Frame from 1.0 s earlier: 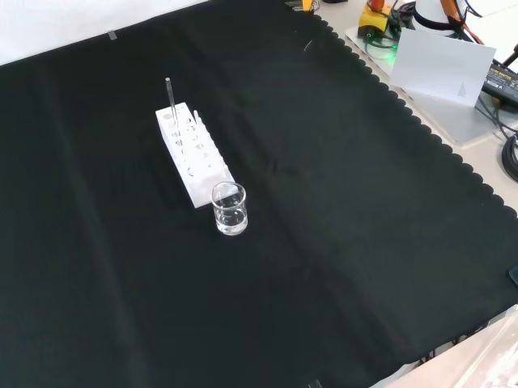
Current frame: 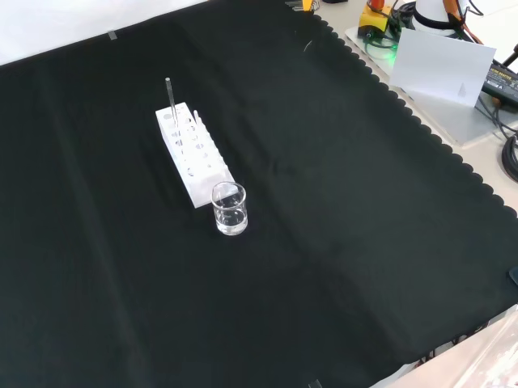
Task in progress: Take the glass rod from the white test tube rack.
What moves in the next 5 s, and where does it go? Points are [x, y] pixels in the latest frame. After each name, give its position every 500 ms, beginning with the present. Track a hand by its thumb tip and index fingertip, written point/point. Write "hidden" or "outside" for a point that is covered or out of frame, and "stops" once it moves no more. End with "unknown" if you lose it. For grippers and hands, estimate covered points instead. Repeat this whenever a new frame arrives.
white robot hand: outside outside outside outside outside outside outside [196, 26]/[139, 12] [193, 50]/[137, 36] [188, 64]/[136, 54] [183, 72]/[136, 65]

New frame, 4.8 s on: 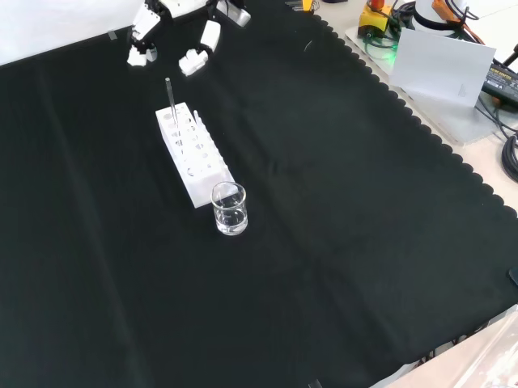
glass rod: [175, 116] [175, 116] [175, 116] [175, 116] [175, 116] [175, 116] [175, 116] [176, 116] [174, 108] [172, 92] [174, 80]
white robot hand: [185, 70]/[136, 62] [180, 75]/[137, 68] [178, 80]/[138, 74] [180, 85]/[144, 78] [184, 88]/[151, 83] [184, 92]/[157, 88] [183, 96]/[163, 93] [179, 97]/[166, 97] [176, 89]/[165, 89] [176, 71]/[164, 70] [182, 58]/[169, 57]

